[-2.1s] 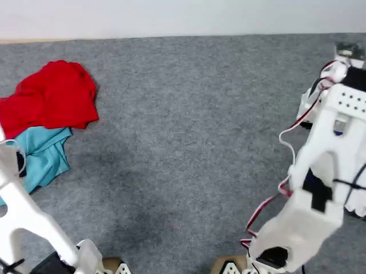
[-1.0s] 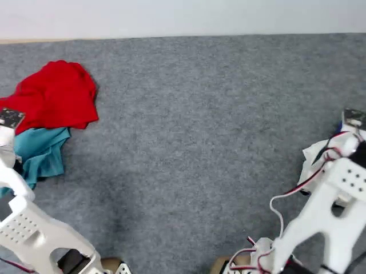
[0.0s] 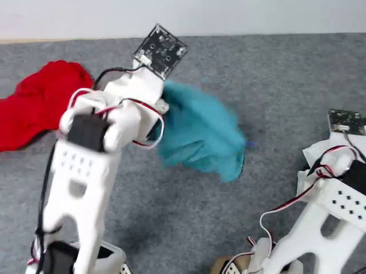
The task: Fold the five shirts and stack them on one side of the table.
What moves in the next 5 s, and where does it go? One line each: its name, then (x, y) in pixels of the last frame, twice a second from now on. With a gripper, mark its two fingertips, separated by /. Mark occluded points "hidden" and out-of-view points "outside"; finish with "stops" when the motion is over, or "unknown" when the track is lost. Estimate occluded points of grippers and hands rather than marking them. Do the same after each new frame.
teal T-shirt: (194, 132) (159, 145) (159, 145) (159, 145) (158, 144) (158, 140) (160, 140) (160, 140) (155, 133) (149, 125) (145, 123)
left gripper: (157, 111)/(161, 114) (90, 135)/(108, 138) (48, 128)/(70, 131) (52, 134)/(72, 137) (54, 138)/(74, 140) (61, 136)/(80, 140) (133, 142)/(151, 154) (152, 151)/(165, 162) (116, 138)/(127, 146) (71, 119)/(79, 124) (24, 111)/(30, 112)
right gripper: (320, 164)/(335, 167) (256, 160)/(272, 155) (188, 158)/(202, 148) (179, 163)/(191, 156) (186, 153)/(193, 148) (197, 128)/(201, 125) (202, 121)/(207, 118) (203, 123)/(207, 120) (219, 110)/(224, 107) (240, 93)/(244, 90) (258, 79)/(263, 77)

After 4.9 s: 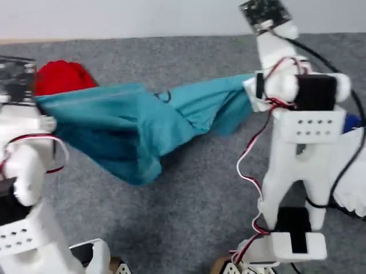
teal T-shirt: (144, 119) (182, 151) (178, 150) (173, 153) (168, 156) (162, 160) (162, 160) (167, 152) (194, 136) (207, 144) (220, 153)
left gripper: (35, 104)/(41, 106) (3, 122)/(29, 124) (13, 136)/(34, 138) (9, 145)/(30, 146) (6, 153)/(26, 154) (2, 162)/(22, 162) (3, 166)/(24, 166) (27, 152)/(47, 153) (69, 146)/(88, 150) (82, 143)/(103, 149) (95, 140)/(118, 148)
right gripper: (256, 79)/(261, 77) (257, 80)/(262, 78) (222, 81)/(226, 78) (197, 94)/(205, 88) (172, 106)/(183, 98) (148, 119)/(161, 108) (158, 121)/(162, 118) (191, 91)/(196, 88) (255, 41)/(260, 38) (281, 41)/(295, 33) (307, 40)/(329, 28)

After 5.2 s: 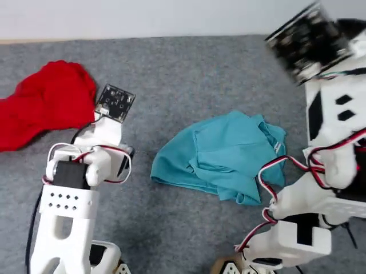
teal T-shirt: (225, 156) (225, 156) (225, 156) (220, 147) (207, 124) (173, 129) (126, 155) (99, 174) (91, 182) (87, 184) (86, 185)
left gripper: (101, 139)/(124, 147) (146, 125)/(166, 136) (192, 121)/(209, 134) (197, 115)/(211, 127) (165, 73)/(172, 79) (105, 91)/(110, 94) (27, 149)/(32, 151) outside outside (56, 105)/(75, 110) (110, 104)/(128, 110)
right gripper: (318, 40)/(343, 26) (341, 62)/(362, 53) (338, 100)/(356, 98) (323, 122)/(342, 122) (313, 122)/(332, 120) (287, 125)/(305, 120) (250, 129)/(267, 121) (242, 130)/(260, 121) (242, 131)/(260, 122) (242, 131)/(260, 122) (241, 142)/(259, 132)

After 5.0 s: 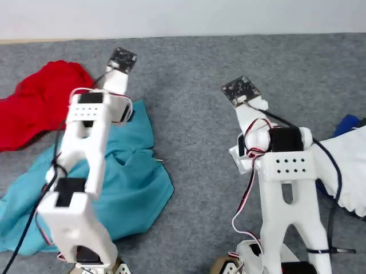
teal T-shirt: (86, 185) (86, 185) (85, 186) (78, 187) (72, 189) (69, 190) (69, 190) (67, 189) (72, 171) (94, 148) (135, 122)
left gripper: (110, 104)/(128, 110) (114, 112)/(132, 119) (119, 114)/(124, 116) outside outside outside outside outside outside (10, 134)/(16, 135) outside
right gripper: (241, 142)/(259, 132) (241, 144)/(259, 135) (241, 144)/(259, 135) (213, 144)/(228, 133) (184, 145)/(198, 132) (147, 141)/(160, 128) (114, 152)/(124, 141) (110, 147)/(116, 142) (137, 116)/(141, 113) (195, 89)/(201, 84) (282, 71)/(291, 62)

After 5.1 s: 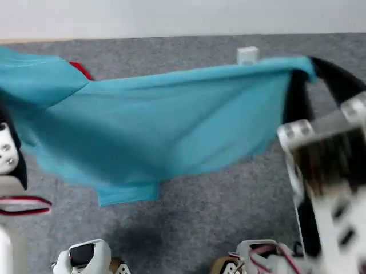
teal T-shirt: (143, 117) (235, 187) (261, 187) (245, 178) (249, 179) (259, 183) (259, 183) (259, 183) (261, 178) (220, 131) (170, 109)
left gripper: outside outside outside (63, 124)/(89, 133) (150, 141)/(169, 153) (195, 157)/(209, 170) (203, 169)/(212, 179) (208, 176)/(212, 179) (212, 150)/(216, 153) (166, 64)/(170, 67) (59, 30)/(66, 36)
right gripper: (300, 67)/(309, 58) (347, 112)/(360, 101) (311, 104)/(320, 97) (277, 100)/(282, 97) (316, 116)/(321, 113) (348, 128)/(352, 125) (348, 128)/(352, 125) (348, 128)/(352, 125) (348, 128)/(352, 125) (321, 115)/(326, 112) (320, 103)/(326, 100)

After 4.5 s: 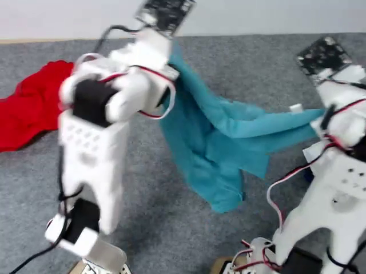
teal T-shirt: (220, 131) (170, 109) (151, 110) (156, 148) (166, 174) (177, 162) (182, 148) (186, 134) (183, 150) (182, 162) (182, 170)
left gripper: (166, 64)/(170, 67) (59, 30)/(66, 36) (6, 41)/(11, 47) (0, 96)/(3, 100) (29, 123)/(34, 125) (81, 96)/(87, 98) (98, 77)/(104, 79) (113, 56)/(118, 58) (115, 84)/(120, 87) (113, 123)/(118, 125) (111, 161)/(115, 164)
right gripper: (321, 115)/(326, 112) (320, 103)/(326, 100) (337, 95)/(347, 91) (347, 117)/(360, 111) (322, 132)/(333, 126) (283, 107)/(288, 104) (274, 82)/(280, 79) (270, 62)/(275, 60) (267, 94)/(272, 92) (268, 131)/(273, 129) (270, 167)/(274, 164)

